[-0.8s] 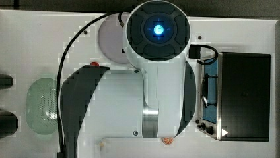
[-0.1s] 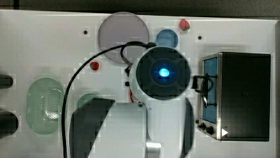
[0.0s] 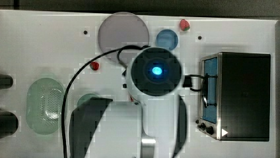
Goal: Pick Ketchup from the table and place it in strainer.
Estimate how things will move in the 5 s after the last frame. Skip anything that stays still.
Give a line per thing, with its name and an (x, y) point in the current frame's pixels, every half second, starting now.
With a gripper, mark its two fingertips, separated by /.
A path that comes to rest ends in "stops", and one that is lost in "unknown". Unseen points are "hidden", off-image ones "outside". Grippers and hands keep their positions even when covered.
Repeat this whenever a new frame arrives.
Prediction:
red ketchup bottle: (138, 92) hidden hidden (138, 92) (136, 89) (134, 88) (133, 86) (115, 83) (75, 99) (61, 101) (51, 103)
gripper: (154, 100)/(133, 82) (147, 97)/(125, 93) (146, 92)/(126, 94) (144, 100)/(126, 101) (145, 94)/(129, 95) (142, 96)/(129, 98) (145, 97)/(130, 99) (123, 93)/(106, 96) (81, 108)/(65, 110) (59, 110)/(44, 110) (61, 113)/(43, 111)

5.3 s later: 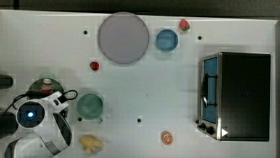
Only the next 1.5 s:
gripper: (60, 112)/(39, 110) (60, 94)/(37, 89) (115, 72)/(93, 55) (211, 86)/(194, 60)

